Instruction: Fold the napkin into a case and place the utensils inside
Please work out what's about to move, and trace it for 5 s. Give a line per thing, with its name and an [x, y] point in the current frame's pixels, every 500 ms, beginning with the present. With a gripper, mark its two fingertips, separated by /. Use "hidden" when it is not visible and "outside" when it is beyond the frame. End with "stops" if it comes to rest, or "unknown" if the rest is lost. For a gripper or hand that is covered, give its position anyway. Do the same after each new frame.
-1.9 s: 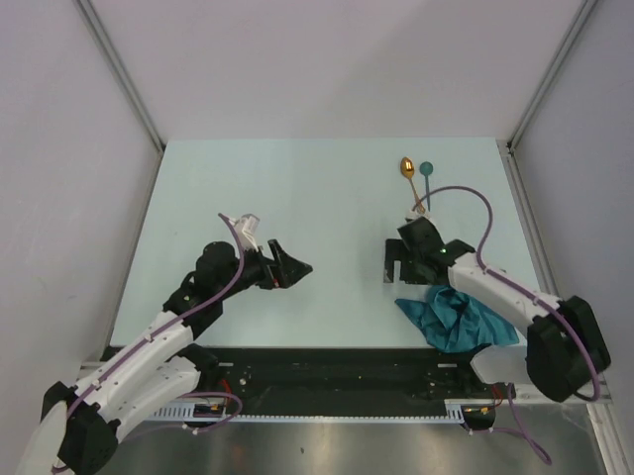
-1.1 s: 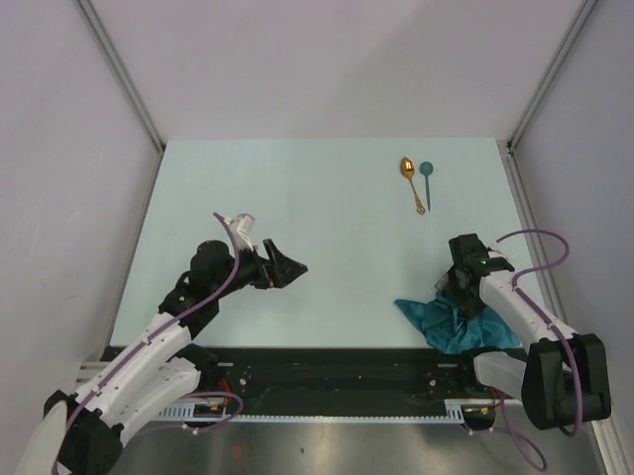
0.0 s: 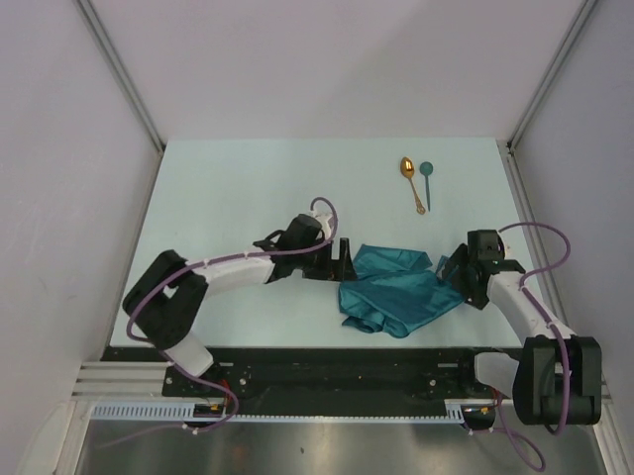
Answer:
teal cloth napkin: [397, 290] [389, 288] [340, 282] [310, 277] [312, 272] [321, 263] [333, 252] [325, 248] stops
robot's left gripper: [332, 276]/[357, 278] [350, 284]/[350, 284] [326, 233]/[326, 233] [322, 247]/[322, 247] [312, 250]/[312, 250] [287, 255]/[287, 255] [274, 208]/[274, 208] [268, 218]/[298, 215] [314, 272]/[322, 274] [314, 275]/[323, 277] [321, 271]/[321, 271]
robot's right gripper: [441, 279]/[465, 298] [424, 281]/[424, 281] [398, 226]/[425, 230] [361, 274]/[386, 281] [367, 264]/[367, 264] [397, 231]/[397, 231] [386, 178]/[386, 178] [354, 204]/[374, 207] [385, 271]/[401, 274] [377, 280]/[392, 283] [367, 293]/[376, 295]

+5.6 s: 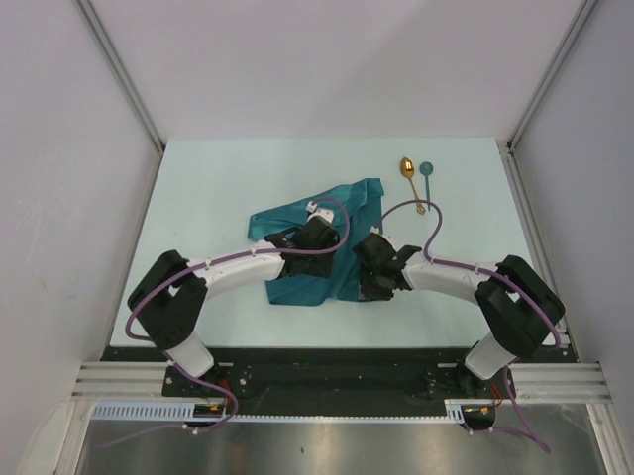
teal cloth napkin: [325, 248] [325, 248] [326, 248] [331, 250] [335, 250] [335, 250] [335, 250] [333, 244] [319, 221] [315, 238] [328, 257]
robot's left gripper: [309, 265]/[327, 269] [310, 272]/[323, 275] [312, 269]/[312, 269] [276, 256]/[276, 256] [307, 261]/[329, 265] [311, 270]/[332, 275] [321, 275]/[326, 276] [302, 246]/[302, 246] [181, 177]/[181, 177] [178, 138]/[178, 138] [243, 166]/[243, 166]
robot's right gripper: [361, 297]/[371, 298] [364, 294]/[367, 294] [373, 292]/[373, 292] [407, 294]/[407, 294] [402, 294]/[402, 294] [407, 295]/[407, 295] [407, 296]/[407, 296] [411, 268]/[411, 268] [456, 173]/[456, 173] [454, 144]/[454, 144] [390, 170]/[390, 170]

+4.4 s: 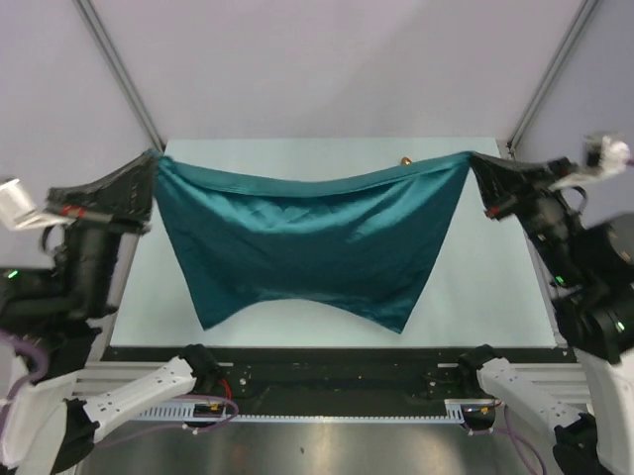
teal cloth napkin: [312, 234] [328, 258] [327, 248] [325, 238] [325, 234] stops
robot's left gripper: [157, 148]/[157, 148] [241, 160]/[241, 160] [252, 168]/[252, 168] [219, 149]/[243, 135] [236, 256]/[260, 242] [235, 306]/[247, 296] [239, 314]/[249, 305] [246, 306]/[246, 306] [251, 292]/[251, 292] stops
robot's right gripper: [468, 150]/[468, 150] [393, 167]/[393, 167] [384, 160]/[384, 160] [389, 150]/[411, 158] [399, 220]/[427, 230] [402, 261]/[426, 269] [405, 263]/[427, 271] [406, 280]/[422, 287] [409, 286]/[421, 291] [413, 288]/[426, 293] [416, 290]/[425, 295]

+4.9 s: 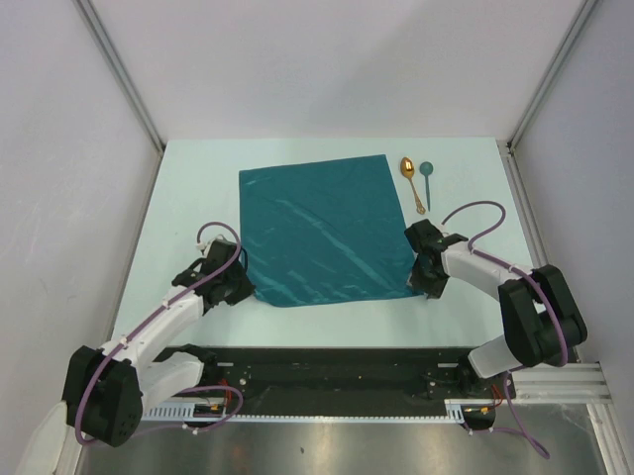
teal cloth napkin: [325, 233] [325, 229] [338, 211] [338, 238] [335, 264] [332, 254] [329, 244] [328, 251] [328, 258] stops
robot's left gripper: [252, 291]/[252, 291] [255, 281]/[255, 281] [246, 199]/[246, 199] [180, 188]/[180, 188] [219, 157]/[219, 157] [248, 185]/[248, 185] [249, 191]/[249, 191] [240, 248]/[240, 248] [239, 272]/[239, 272] [242, 279]/[242, 279] [239, 284]/[239, 284]
robot's right gripper: [415, 290]/[428, 296] [417, 289]/[417, 289] [433, 200]/[433, 200] [511, 200]/[511, 200] [452, 169]/[452, 169] [411, 183]/[411, 183] [406, 189]/[406, 189] [406, 250]/[406, 250] [411, 280]/[411, 280] [412, 293]/[412, 293] [410, 297]/[410, 297]

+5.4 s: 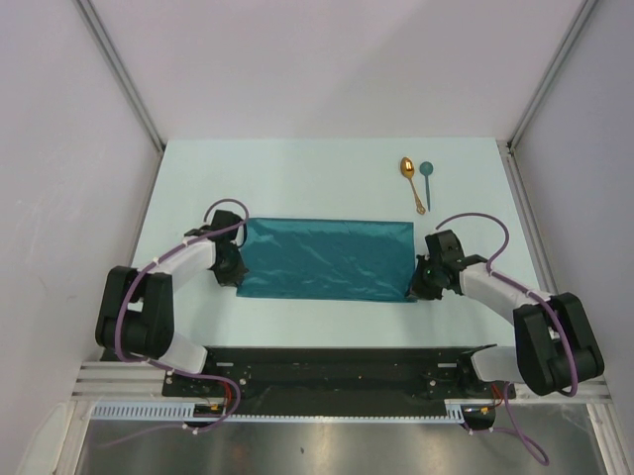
robot's left gripper: [238, 284]/[238, 284] [236, 287]/[236, 287] [236, 296]/[236, 296] [236, 296]/[236, 296] [231, 297]/[240, 293] [252, 238]/[261, 233] [265, 226]/[270, 223] [255, 229]/[262, 226] [255, 232]/[261, 228] [256, 231]/[260, 228] [259, 225]/[260, 224]
robot's right gripper: [408, 296]/[408, 296] [408, 295]/[408, 295] [408, 295]/[408, 295] [409, 295]/[409, 295] [403, 292]/[419, 298] [411, 236]/[434, 245] [411, 228]/[420, 231] [412, 226]/[416, 227] [413, 222]/[413, 222] [412, 218]/[419, 220] [409, 214]/[410, 214]

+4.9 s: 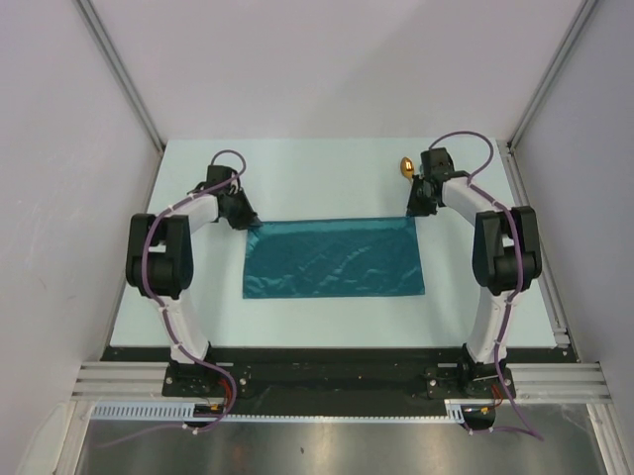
robot's left gripper: [259, 224]/[260, 224] [254, 225]/[258, 222] [248, 201]/[264, 197] [261, 247]/[276, 245] [265, 248]/[279, 247] [267, 250]/[282, 248] [269, 250]/[283, 249] [269, 250]/[284, 249] [269, 250]/[284, 249] [275, 251]/[289, 249] [274, 254]/[288, 251]
robot's right gripper: [410, 214]/[411, 214] [409, 208]/[409, 208] [411, 208]/[435, 213] [406, 253]/[423, 254] [405, 256]/[415, 257] [406, 254]/[420, 255] [413, 254]/[428, 256] [411, 254]/[419, 255] [412, 252]/[412, 252] [413, 249]/[413, 249] [400, 245]/[400, 245]

